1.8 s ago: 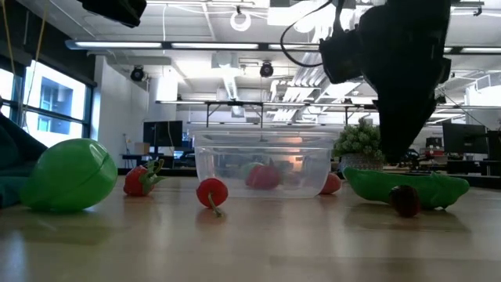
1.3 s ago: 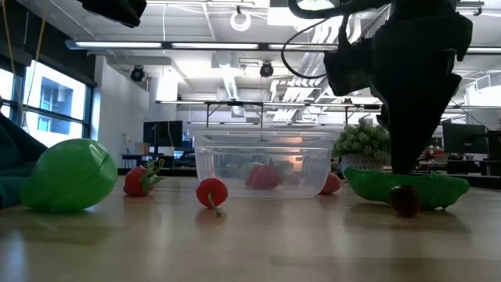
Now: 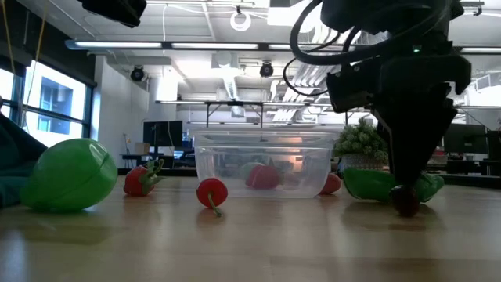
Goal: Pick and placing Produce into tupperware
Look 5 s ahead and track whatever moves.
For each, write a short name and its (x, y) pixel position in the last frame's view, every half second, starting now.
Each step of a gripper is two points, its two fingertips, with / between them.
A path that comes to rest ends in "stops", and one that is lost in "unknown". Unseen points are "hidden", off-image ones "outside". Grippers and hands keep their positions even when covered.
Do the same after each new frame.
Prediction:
green pea pod: (393, 186) (389, 185) (384, 184) (379, 145) (374, 106) (327, 114) (270, 133) (261, 150) (261, 155) (261, 156) (264, 167)
robot's right gripper: (402, 194)/(398, 196) (404, 202)/(400, 203) (396, 201)/(393, 202) (388, 198)/(386, 199) (401, 145)/(394, 154) (268, 53)/(273, 63) (258, 139)/(262, 142) (269, 159)/(271, 161) (270, 165)/(273, 167) stops

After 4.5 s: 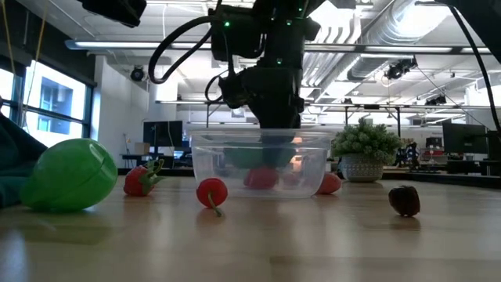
green pea pod: (261, 156) (264, 167) (266, 174) stops
robot's right gripper: (269, 166)/(272, 169) (270, 164)/(273, 168) (265, 143)/(269, 149) (267, 36)/(272, 49) outside (346, 4)/(354, 23) outside outside (417, 39)/(386, 61) (413, 152)/(374, 157) (430, 181)/(381, 184)

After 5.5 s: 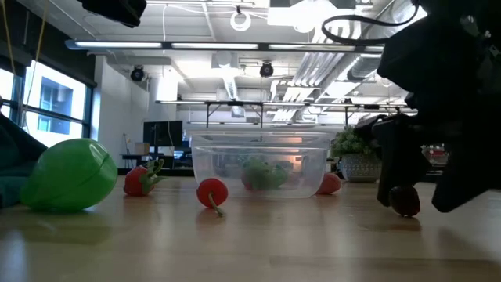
small dark purple fruit: (405, 201) (405, 201) (405, 201) (405, 201) (361, 154) (317, 107) (283, 91) (264, 121) (244, 151) (235, 164) (233, 174)
clear plastic container: (260, 163) (260, 163) (260, 163) (260, 163) (260, 163) (260, 163) (260, 163) (260, 163) (260, 163) (259, 152) (258, 159)
robot's right gripper: (436, 208)/(385, 204) (425, 208)/(379, 204) (422, 220)/(384, 215) (416, 222)/(381, 217) (408, 224)/(387, 221) (370, 177)/(353, 177) (245, 27)/(243, 35) (240, 111)/(242, 118) (229, 161)/(232, 164) (229, 171)/(233, 174) (225, 168)/(229, 172)

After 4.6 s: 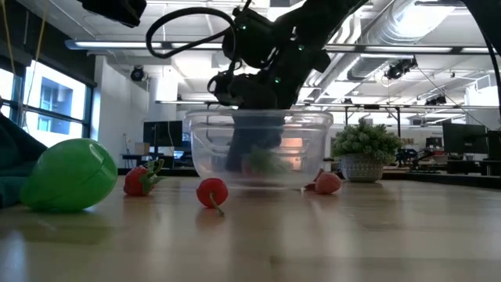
green pea pod: (265, 162) (265, 174) (269, 175) stops
small dark purple fruit: (234, 164) (233, 176) stops
clear plastic container: (258, 149) (258, 161) stops
robot's right gripper: (227, 170)/(231, 173) (223, 165)/(227, 169) (220, 150)/(223, 156) (257, 52)/(260, 59) (341, 89)/(339, 99) (361, 138)/(355, 144) (355, 170)/(343, 169) (335, 186)/(328, 186) (327, 185)/(320, 185) (326, 186)/(320, 185) (321, 191)/(314, 191)

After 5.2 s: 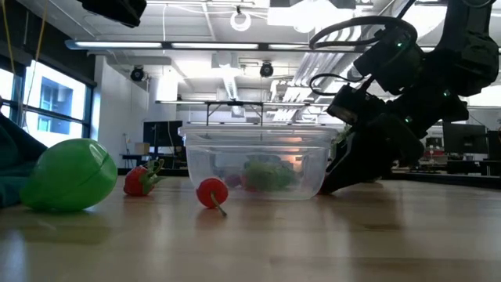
pinkish red fruit: (328, 183) (328, 183) (333, 177) (346, 149) (304, 147) (263, 145) (244, 151) (240, 155) (236, 165) (233, 177) (229, 179)
robot's right gripper: (323, 193)/(316, 193) (324, 196)/(319, 196) (326, 193)/(322, 194) (349, 123)/(342, 132) (295, 26)/(292, 38) (247, 120)/(246, 128) (235, 159)/(234, 162) (234, 161)/(233, 164) (231, 155)/(230, 160) (225, 151)/(225, 160) (234, 68)/(233, 85)

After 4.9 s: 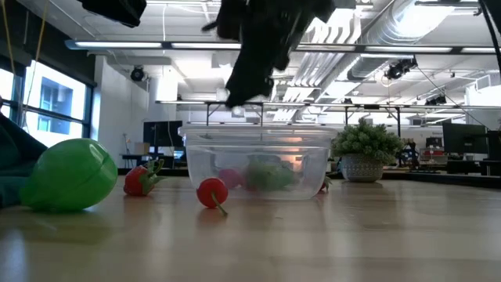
robot's right gripper: (229, 89)/(228, 104) (265, 40)/(262, 55) (262, 58)/(258, 70) (266, 106)/(270, 110) (262, 143)/(266, 145) (265, 166)/(268, 168) (263, 169)/(266, 171) (263, 176)/(266, 177) (262, 180)/(266, 181) (262, 180)/(265, 180) (260, 176)/(263, 176)

